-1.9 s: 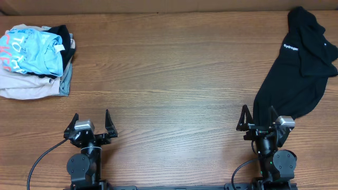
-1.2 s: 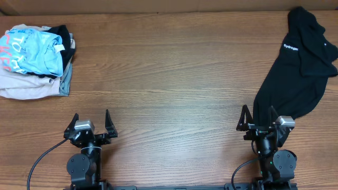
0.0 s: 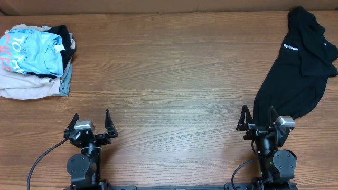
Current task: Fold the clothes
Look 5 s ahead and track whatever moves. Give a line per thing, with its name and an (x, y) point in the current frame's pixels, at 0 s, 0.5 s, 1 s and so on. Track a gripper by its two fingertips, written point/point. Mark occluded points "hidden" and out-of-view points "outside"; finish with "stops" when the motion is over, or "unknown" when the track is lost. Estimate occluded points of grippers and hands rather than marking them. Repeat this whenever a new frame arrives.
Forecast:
black T-shirt: (296, 80) (296, 80) (296, 80) (296, 80) (296, 80) (296, 80) (296, 80) (296, 80) (295, 81) (256, 80) (211, 85)
robot's left gripper: (79, 115)/(106, 111) (79, 115)/(106, 111) (69, 108)/(102, 108) (58, 84)/(94, 83) (79, 64)/(107, 62) (91, 54)/(115, 54) (92, 55)/(114, 55) (92, 56)/(113, 56) (91, 48)/(109, 48) (61, 46)/(80, 43) (37, 60)/(57, 55)
robot's right gripper: (245, 106)/(270, 108) (244, 106)/(269, 106) (260, 102)/(291, 99) (288, 56)/(327, 63) (262, 27)/(292, 34) (311, 50)/(325, 65) (307, 63)/(315, 74) (307, 71)/(309, 73) (303, 61)/(303, 61) (191, 42)/(191, 42) (145, 81)/(163, 77)

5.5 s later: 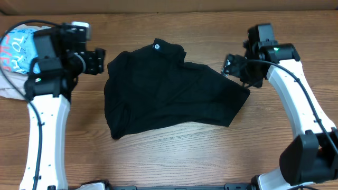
black T-shirt: (167, 90) (167, 90) (164, 88) (172, 82) (177, 79) stops
robot's left gripper: (85, 52)/(105, 54) (97, 56)/(115, 59) (98, 61)/(116, 63) (97, 57)/(115, 60) (103, 71)/(116, 72) (108, 88)/(119, 86) (106, 88)/(118, 86) (104, 85)/(117, 83) (103, 83)/(117, 81) stops
robot's right gripper: (224, 74)/(246, 82) (235, 93)/(251, 101) (244, 83)/(244, 83) (265, 41)/(265, 41) (250, 52)/(268, 66) (240, 67)/(250, 73) (240, 75)/(245, 78) (255, 85)/(257, 87) (246, 85)/(253, 90) (243, 83)/(250, 88) (245, 86)/(246, 86)

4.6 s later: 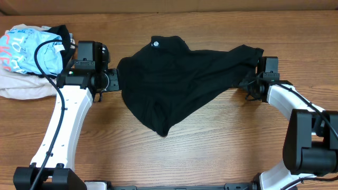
black T-shirt: (178, 79) (178, 79) (181, 80) (190, 84) (193, 87) stops
robot's left gripper: (103, 83)/(117, 81) (102, 83)/(118, 81) (100, 82)/(116, 79) (96, 82)/(114, 80) (108, 87)/(122, 86) (148, 88)/(164, 92) (154, 99)/(169, 104) (156, 104)/(162, 106) (147, 106)/(147, 106) (153, 94)/(167, 98) (160, 106)/(163, 107)
robot's right gripper: (244, 82)/(250, 86) (246, 86)/(246, 86) (250, 90)/(250, 90) (253, 130)/(253, 130) (259, 142)/(259, 142) (259, 140)/(259, 140) (259, 138)/(260, 138) (259, 135)/(259, 135) (259, 130)/(259, 130) stops

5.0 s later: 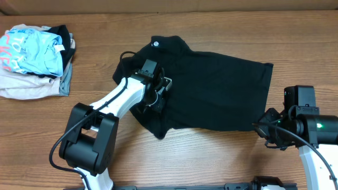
black T-shirt: (192, 87) (191, 89) (188, 91) (182, 85) (176, 76) (162, 95) (181, 34) (166, 31) (172, 41) (180, 53) (183, 66)
robot's left gripper: (160, 107)/(162, 107) (134, 114)/(134, 114) (108, 106)/(108, 106) (82, 77)/(82, 77) (25, 42)/(25, 42) (9, 31)/(9, 31) outside outside (105, 51)/(106, 51) (114, 73)/(114, 73) (112, 104)/(112, 104)
robot's right gripper: (260, 129)/(260, 129) (260, 130)/(260, 130) (263, 142)/(263, 142) (271, 125)/(271, 125) (321, 72)/(321, 72) (332, 52)/(332, 52) outside outside (261, 46)/(262, 46) (263, 66)/(263, 66) (259, 123)/(259, 123)

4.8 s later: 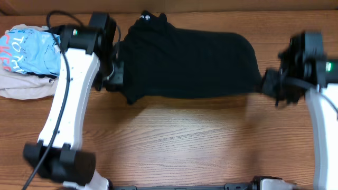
black T-shirt: (183, 61) (183, 71) (183, 78) (183, 78) (183, 77) (183, 76) (182, 75) (182, 75) (180, 77) (176, 83) (173, 89)
robot's left gripper: (112, 88)/(112, 88) (115, 111)/(115, 111) (122, 70)/(122, 70) (128, 61)/(128, 61) (127, 54)/(128, 54) (125, 49)/(128, 49) (107, 66)/(132, 64) (112, 73)/(136, 73) (115, 92)/(138, 90) (111, 117)/(135, 113) (103, 111)/(129, 107)
robot's right gripper: (263, 93)/(263, 93) (254, 130)/(255, 130) (256, 110)/(256, 110) (250, 102)/(250, 102) (249, 94)/(249, 95) (250, 92)/(250, 92) (239, 85)/(257, 96) (221, 95)/(239, 102) (219, 95)/(237, 102) (225, 98)/(243, 105) (230, 87)/(250, 94)

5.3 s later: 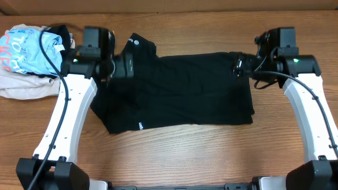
robot's left gripper: (105, 62)/(131, 59) (122, 28)/(145, 30) (121, 33)/(142, 35) (121, 38)/(140, 39) (124, 39)/(139, 40) (129, 40)/(140, 41) (136, 43)/(136, 43) (131, 45)/(132, 45) (130, 47)/(130, 47) (129, 50)/(129, 50) (120, 36)/(120, 36)
robot's right gripper: (232, 65)/(254, 70) (232, 67)/(255, 72) (234, 67)/(256, 72) (236, 67)/(258, 71) (237, 63)/(259, 67) (237, 62)/(259, 66) (240, 47)/(259, 51) (236, 51)/(250, 54) (234, 57)/(246, 60) (237, 59)/(237, 59) (248, 51)/(248, 51)

